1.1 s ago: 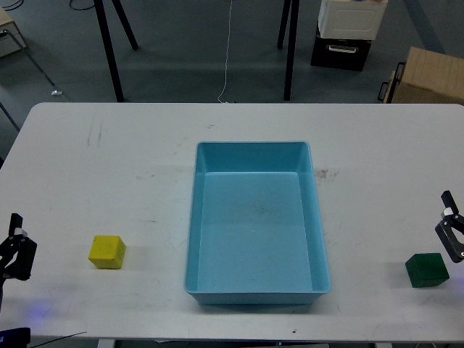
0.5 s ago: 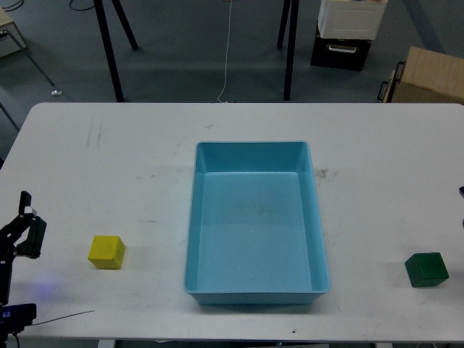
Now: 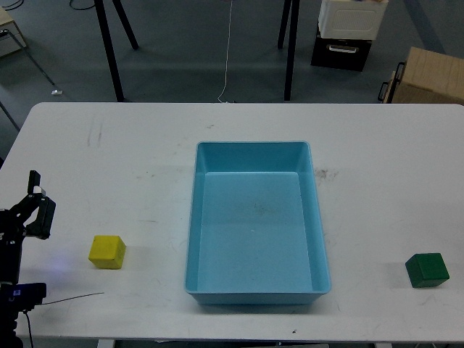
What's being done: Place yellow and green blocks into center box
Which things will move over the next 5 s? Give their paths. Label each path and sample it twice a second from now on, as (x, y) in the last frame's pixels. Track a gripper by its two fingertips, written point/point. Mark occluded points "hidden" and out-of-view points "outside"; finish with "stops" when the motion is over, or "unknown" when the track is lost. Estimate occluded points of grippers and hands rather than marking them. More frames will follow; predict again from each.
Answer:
green block: (427, 270) (427, 270) (427, 270) (427, 270) (427, 268) (412, 253) (282, 219) (259, 220) stops
robot's left gripper: outside/(36, 171) outside/(51, 173) outside/(56, 176) outside/(56, 180) (3, 187)/(58, 185) (6, 188)/(61, 187) (7, 189)/(62, 188) (10, 190)/(65, 189) (11, 187)/(65, 187) (7, 181)/(63, 182) outside/(55, 179)
robot's right gripper: outside (461, 177)/outside (413, 212)/(456, 226) (391, 253)/(435, 249) (408, 277)/(417, 276) (412, 228)/(412, 228) (245, 200)/(253, 197) (230, 213)/(269, 196) (213, 27)/(235, 73) outside/(435, 23) outside

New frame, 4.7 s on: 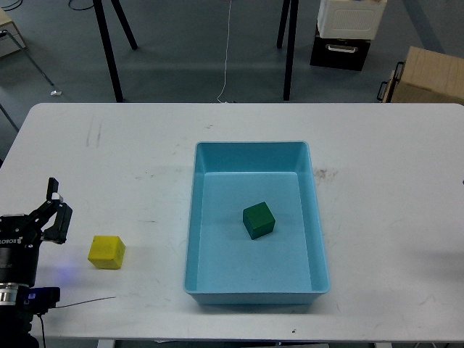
green block: (260, 220) (260, 220) (260, 220) (260, 220) (260, 220) (260, 220) (260, 220) (260, 220) (260, 220) (270, 219) (275, 219)
yellow block: (107, 252) (107, 252) (107, 252) (107, 252) (107, 252) (107, 252) (103, 248) (142, 162) (236, 181) (244, 221) (247, 242)
robot's left gripper: (1, 179)/(57, 179) outside/(11, 165) outside (153, 27)/(124, 54) (118, 220)/(81, 209) (117, 239)/(81, 232) (108, 241)/(102, 239) (134, 163)/(134, 163) (236, 170)/(235, 169) (260, 215)/(238, 203) (279, 198)/(248, 184)
robot's right gripper: outside outside outside outside outside/(456, 210) outside/(450, 209) outside/(455, 213) outside/(458, 218) outside/(459, 221) outside/(458, 229) outside/(458, 230)

